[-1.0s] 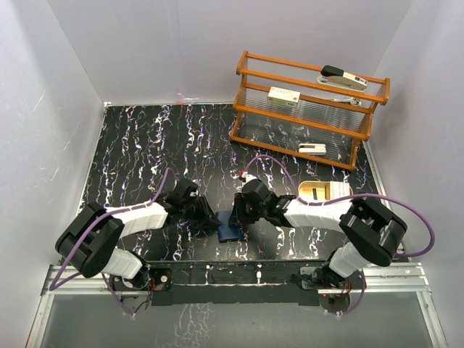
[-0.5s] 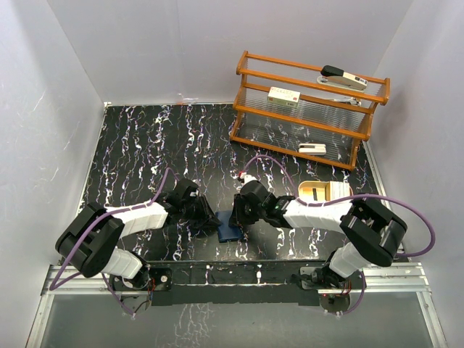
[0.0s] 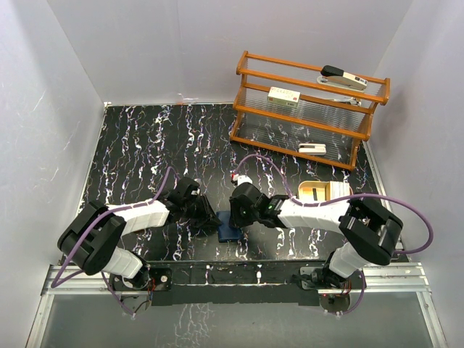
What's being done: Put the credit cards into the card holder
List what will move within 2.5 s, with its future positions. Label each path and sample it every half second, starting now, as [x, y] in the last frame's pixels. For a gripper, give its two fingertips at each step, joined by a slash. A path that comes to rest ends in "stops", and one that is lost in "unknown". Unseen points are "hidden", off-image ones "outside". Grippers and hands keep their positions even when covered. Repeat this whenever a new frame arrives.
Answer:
robot's left gripper: [218, 224]/[220, 222] [218, 224]/[220, 222] [217, 224]/[220, 222] [211, 205]/[220, 200] [182, 183]/[206, 176] [172, 180]/[196, 176]
robot's right gripper: [230, 223]/[233, 222] [230, 223]/[232, 222] [230, 223]/[232, 222] [232, 217]/[244, 213] [235, 189]/[264, 186] [247, 180]/[275, 181]

